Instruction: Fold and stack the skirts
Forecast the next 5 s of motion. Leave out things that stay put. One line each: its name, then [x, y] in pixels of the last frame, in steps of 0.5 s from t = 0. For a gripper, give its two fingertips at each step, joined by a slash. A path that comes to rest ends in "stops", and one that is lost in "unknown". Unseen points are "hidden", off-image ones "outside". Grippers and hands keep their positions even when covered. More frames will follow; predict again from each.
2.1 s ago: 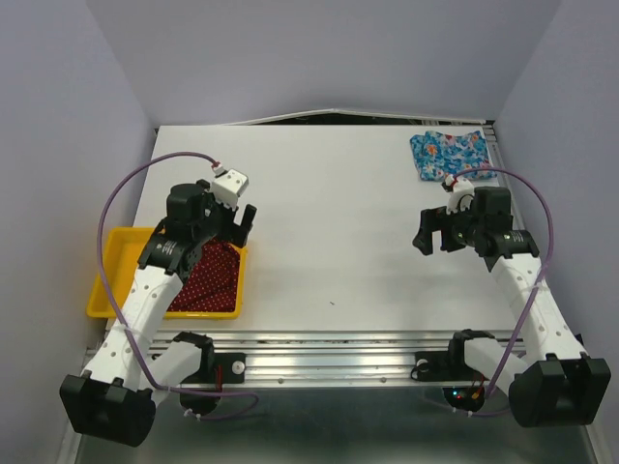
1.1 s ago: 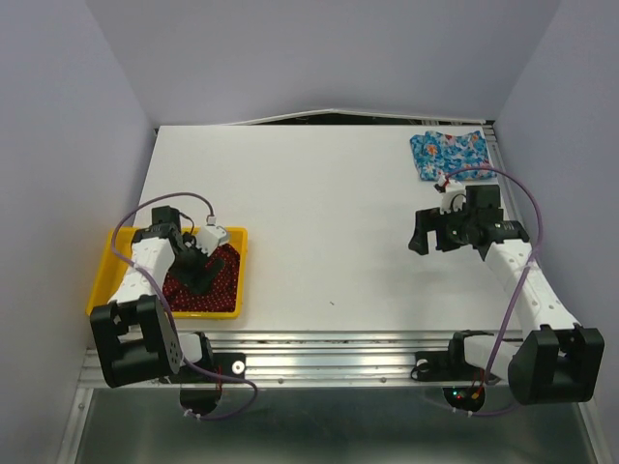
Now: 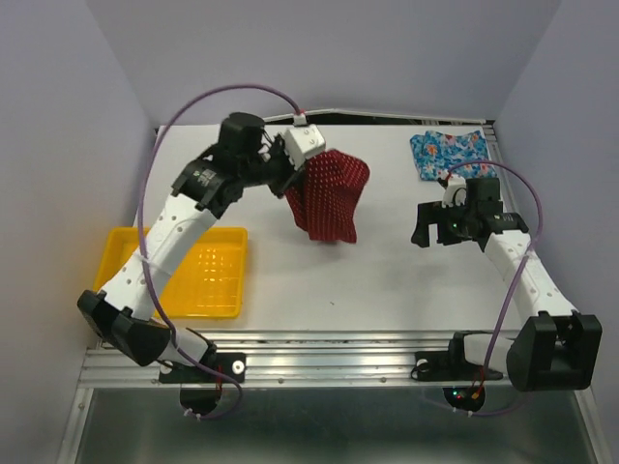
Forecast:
red polka-dot skirt: [328, 192] [336, 271] [336, 271] [341, 273] [349, 260] [354, 235] [353, 241] [356, 247] [354, 244] [358, 239] [367, 222]
robot's left gripper: [304, 173]/[305, 175] [316, 238]/[324, 265] [275, 223]/[293, 236] [286, 248]/[292, 250] [296, 204]/[296, 204] [286, 220]/[286, 220] [310, 213]/[310, 213] [317, 298]/[311, 325] [292, 191]/[307, 203] [312, 209]/[319, 210] [328, 146]/[328, 146]
robot's right gripper: [410, 238]/[438, 233] [405, 239]/[428, 232] [345, 254]/[358, 234] [358, 276]/[359, 274] [391, 242]/[391, 242] [422, 214]/[434, 201] [377, 225]/[392, 208] [372, 223]/[389, 213] [366, 207]/[381, 201] [385, 232]/[400, 222] [416, 208]/[435, 202]

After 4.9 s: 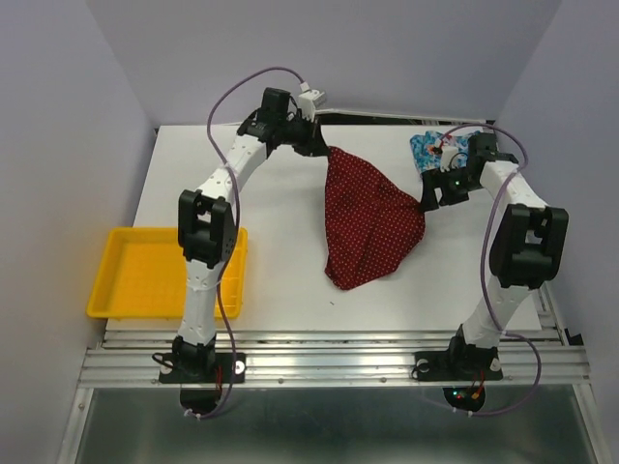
red polka-dot skirt: [368, 218] [367, 235] [369, 260] [369, 270] [371, 253] [372, 242] [371, 237] [370, 236] [370, 236] [375, 233] [378, 229]
robot's left gripper: [329, 152]/[329, 152] [358, 214]/[358, 214] [365, 293]/[359, 315] [293, 210]/[304, 231] [299, 225]/[307, 246] [310, 234]/[324, 247] [303, 231]/[318, 236] [302, 233]/[317, 238] [312, 222]/[327, 226] [316, 224]/[331, 226] [321, 224]/[335, 225]
robot's right gripper: [416, 209]/[435, 203] [425, 231]/[443, 222] [426, 224]/[438, 219] [377, 273]/[388, 255] [372, 254]/[385, 241] [378, 226]/[389, 215] [358, 261]/[365, 249] [370, 268]/[376, 257] [378, 257]/[378, 257] [376, 193]/[376, 193] [383, 173]/[383, 173]

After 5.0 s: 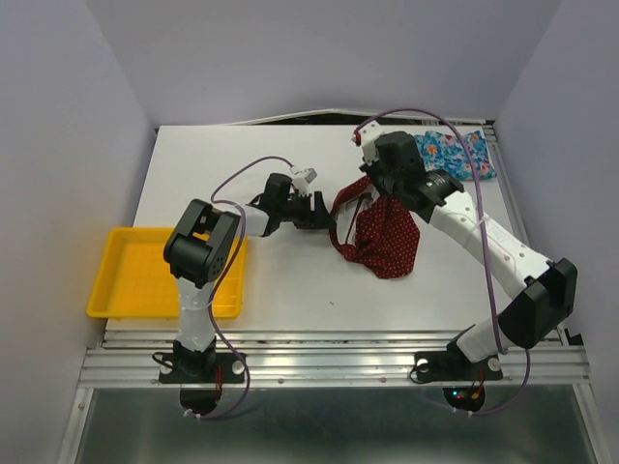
red polka-dot skirt: [378, 229] [382, 220] [381, 188] [337, 150] [339, 172] [335, 140] [330, 99] [340, 179] [354, 201] [354, 203] [344, 231]
robot's left gripper: [321, 224]/[335, 225] [333, 223]/[345, 224] [304, 155]/[304, 155] [271, 108]/[271, 108] [271, 150]/[272, 150] [274, 88]/[275, 89] [266, 75]/[268, 75] [279, 247]/[291, 273] [293, 230]/[304, 247] [307, 245]/[316, 257] [264, 228]/[281, 240]
robot's right gripper: [383, 173]/[383, 173] [386, 154]/[386, 154] [436, 131]/[436, 131] [440, 109]/[440, 109] [422, 138]/[422, 138] [411, 70]/[411, 70] [422, 75]/[422, 75] [402, 256]/[415, 231] [396, 232]/[402, 224] [407, 236]/[412, 231] [353, 294]/[354, 285]

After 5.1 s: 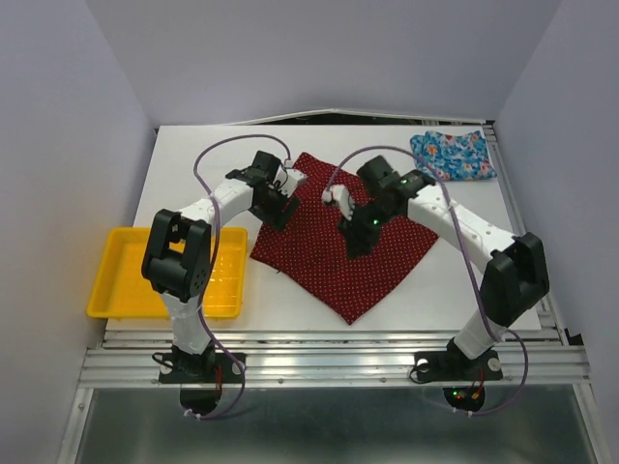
red polka-dot skirt: [341, 238] [344, 239] [333, 265] [331, 267] [331, 267] [331, 265] [335, 253] [339, 229] [335, 237] [339, 246] [338, 246]
robot's left gripper: [266, 218]/[283, 231] [275, 218]/[291, 231] [297, 205]/[311, 217] [303, 197]/[317, 213] [272, 167]/[288, 181] [268, 185]/[282, 199] [276, 198]/[276, 198] [276, 166]/[276, 166] [272, 221]/[274, 223] [266, 230]/[278, 254] [268, 235]/[274, 256]
robot's right gripper: [348, 258]/[350, 249] [396, 244]/[400, 238] [368, 321]/[367, 311] [371, 220]/[378, 207] [379, 190]/[387, 179] [382, 193]/[387, 183] [386, 179]/[386, 179] [393, 146]/[393, 146] [392, 211]/[392, 211] [393, 251]/[400, 231] [384, 267]/[386, 251]

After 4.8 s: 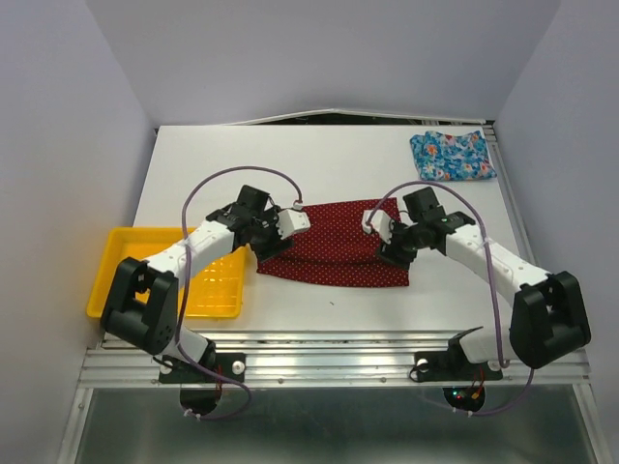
red polka-dot skirt: [339, 246] [337, 246] [335, 247] [334, 249] [334, 262] [334, 262] [329, 242] [331, 227] stops
robot's left gripper: [268, 233]/[276, 254] [270, 238]/[271, 247] [269, 236]/[269, 236] [268, 243]/[268, 243] [267, 275]/[267, 290] [275, 259]/[278, 270] [288, 278]/[288, 280] [326, 249]/[334, 259] [337, 233]/[346, 241] [375, 174]/[385, 181] [362, 182]/[374, 189]
robot's right gripper: [385, 263]/[388, 244] [386, 258]/[387, 252] [388, 245]/[388, 245] [394, 248]/[394, 248] [394, 286]/[396, 266] [373, 275]/[377, 263] [364, 230]/[369, 223] [372, 181]/[385, 173] [382, 229]/[392, 229] [387, 192]/[396, 196] [383, 185]/[389, 188]

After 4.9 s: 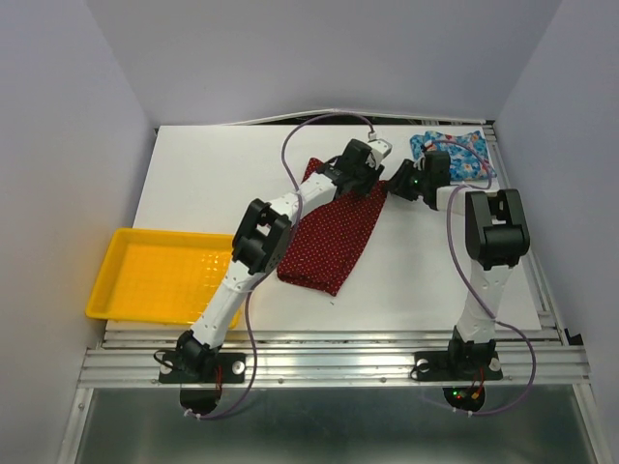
robot's left gripper: [362, 182]/[372, 189] [364, 181]/[376, 189] [366, 188]/[373, 193] [371, 192]/[371, 192] [378, 183]/[378, 183] [380, 187]/[380, 187] [388, 195]/[388, 195] [376, 200]/[389, 208] [338, 200]/[347, 210] [322, 271]/[329, 284] [329, 275]/[334, 283]
robot's right gripper: [382, 184]/[390, 188] [384, 186]/[386, 187] [384, 186]/[384, 186] [383, 186]/[383, 186] [384, 186]/[384, 186] [389, 189]/[389, 189] [390, 190]/[390, 190] [396, 182]/[414, 192] [395, 171]/[407, 176] [369, 201]/[377, 203] [371, 200]/[379, 202]

